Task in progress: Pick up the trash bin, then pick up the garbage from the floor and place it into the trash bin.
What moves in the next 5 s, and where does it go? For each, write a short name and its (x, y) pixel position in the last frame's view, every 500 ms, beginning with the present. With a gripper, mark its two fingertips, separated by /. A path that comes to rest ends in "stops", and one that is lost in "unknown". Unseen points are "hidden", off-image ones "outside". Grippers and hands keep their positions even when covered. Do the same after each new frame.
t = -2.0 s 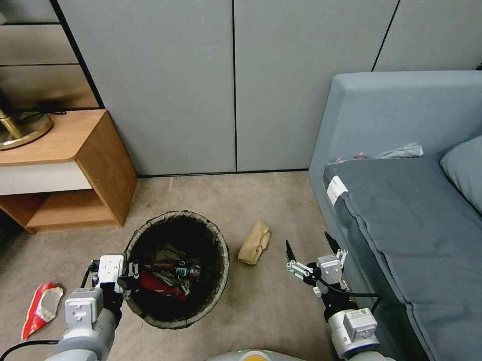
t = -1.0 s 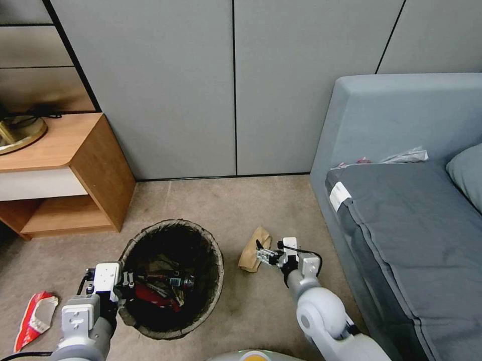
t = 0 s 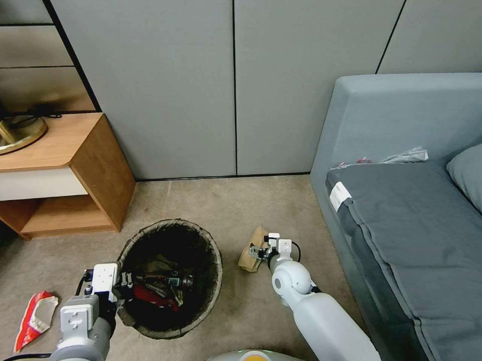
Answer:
brown paper bag: (255, 250) (255, 249) (256, 249) (258, 242) (252, 220) (216, 231) (180, 242) (171, 253) (179, 264) (188, 276) (188, 275)
robot's right gripper: (276, 245)/(252, 244) (270, 248)/(251, 248) (262, 250)/(256, 250) (261, 246)/(261, 246) (259, 205)/(259, 205) (216, 185)/(215, 185) (182, 229)/(181, 229) (171, 260)/(169, 263) (186, 249)/(164, 271) (221, 214)/(185, 244) (326, 166)/(287, 179)

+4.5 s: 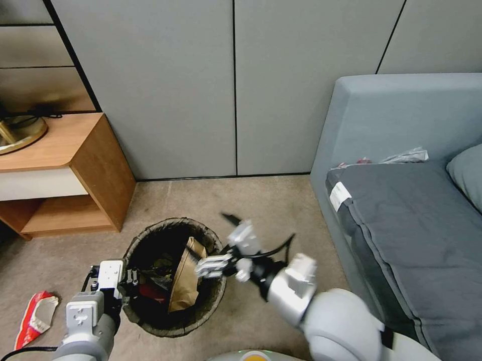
brown paper bag: (188, 276) (188, 275) (188, 273) (188, 272) (189, 269) (191, 267) (192, 268) (192, 269) (191, 269) (190, 271) (189, 278)
crumpled white tissue: hidden hidden hidden hidden hidden hidden (220, 239) (243, 238) (265, 239) (278, 241) (279, 241)
crushed red and white paper cup: (36, 320) (38, 318) (40, 316) (41, 314) (71, 288) (102, 265) (132, 244) (161, 228) (189, 219) (204, 215) (205, 215)
robot's left gripper: (131, 257)/(132, 257) (132, 257)/(132, 257) (132, 254)/(132, 254) (132, 252)/(133, 252) (133, 251)/(134, 251) (135, 248)/(136, 248) (135, 248)/(136, 248) (136, 250)/(136, 250) (136, 251)/(136, 251) (134, 251)/(134, 251) (131, 262)/(132, 262)
robot's right gripper: (221, 214)/(185, 244) (326, 166)/(287, 179) (362, 209)/(319, 216) (358, 214)/(316, 218) (355, 216)/(313, 220) (350, 222)/(310, 225) (348, 224)/(308, 226) (349, 225)/(309, 227) (348, 225)/(309, 227) (337, 225)/(300, 227) (293, 236)/(265, 238)

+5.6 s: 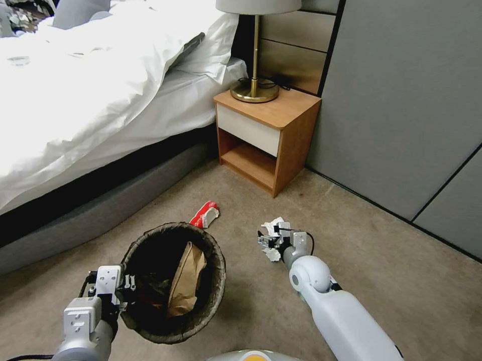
crumpled white tissue: (279, 241) (279, 241) (279, 241) (279, 241) (278, 240) (276, 232) (270, 201) (229, 169) (167, 201) (163, 243) (168, 263)
robot's right gripper: (284, 230)/(259, 232) (284, 233)/(260, 234) (288, 240)/(264, 241) (291, 241)/(268, 242) (285, 243)/(271, 244) (280, 244)/(279, 244) (282, 206)/(282, 206) (239, 172)/(239, 172) (170, 217)/(170, 217) (175, 258)/(174, 259) (186, 266)/(163, 280)

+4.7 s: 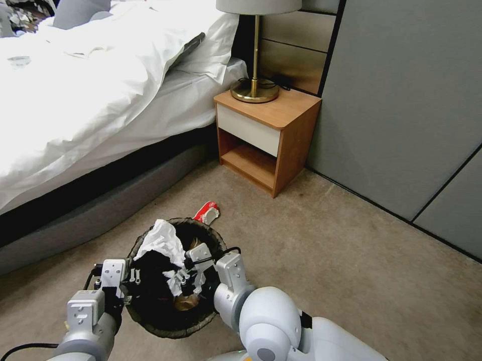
crumpled white tissue: (165, 255) (170, 268) (175, 281) (177, 282) (178, 284) (178, 283) (178, 281) (178, 277) (177, 276) (175, 277) (173, 279)
crushed red and white paper cup: (205, 215) (205, 215) (205, 215) (205, 215) (205, 215) (205, 215) (208, 215) (214, 214) (223, 213) (238, 212) (252, 212)
robot's right gripper: (181, 260)/(171, 266) (190, 263)/(160, 282) (196, 256)/(159, 278) (196, 251)/(158, 272) (234, 197)/(197, 218) (302, 185)/(262, 199) (366, 194)/(324, 197) (367, 218)/(326, 219) (366, 225)/(324, 225) (365, 225)/(324, 225) (353, 219)/(315, 218)

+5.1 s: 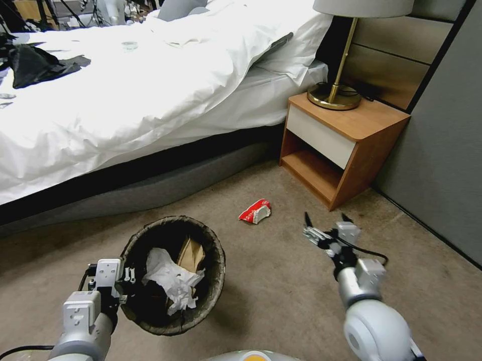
round trash bin with black liner: (173, 275) (170, 278) (167, 280) (165, 281) (166, 281) stops
brown paper bag: (187, 272) (184, 274) (180, 276) (179, 277) (180, 277) stops
crumpled white tissue: (172, 279) (170, 282) (167, 284) (165, 286) (166, 286) stops
robot's left gripper: (130, 254)/(130, 254) (124, 259)/(125, 259) (120, 263)/(121, 263) stops
robot's right gripper: (344, 215)/(308, 214) (299, 207)/(271, 206) (275, 210)/(250, 207) (267, 209)/(243, 205) (265, 207)/(242, 204) (264, 210)/(242, 206) (265, 211)/(244, 207) (270, 207)/(249, 202) (267, 212)/(247, 206) (266, 216)/(249, 211) (261, 216)/(255, 214)

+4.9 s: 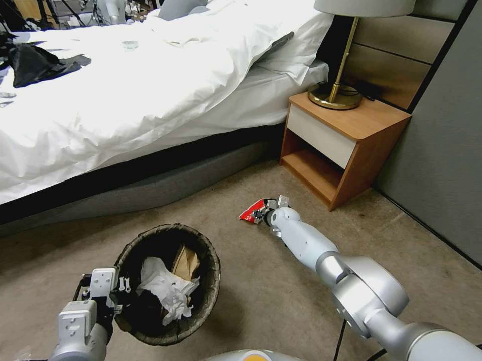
crushed red and white paper cup: (255, 211) (258, 213) (265, 205) (270, 176) (247, 183) (206, 214) (188, 237) (176, 257) (172, 302) stops
robot's right gripper: (262, 216)/(253, 213) (260, 213)/(260, 213) (268, 205)/(268, 205) (277, 167)/(277, 167) (261, 179)/(261, 179) (217, 214)/(217, 214) (193, 238)/(193, 239) (189, 256)/(187, 257) (196, 254)/(177, 271) (208, 224)/(174, 249) (276, 169)/(241, 185)

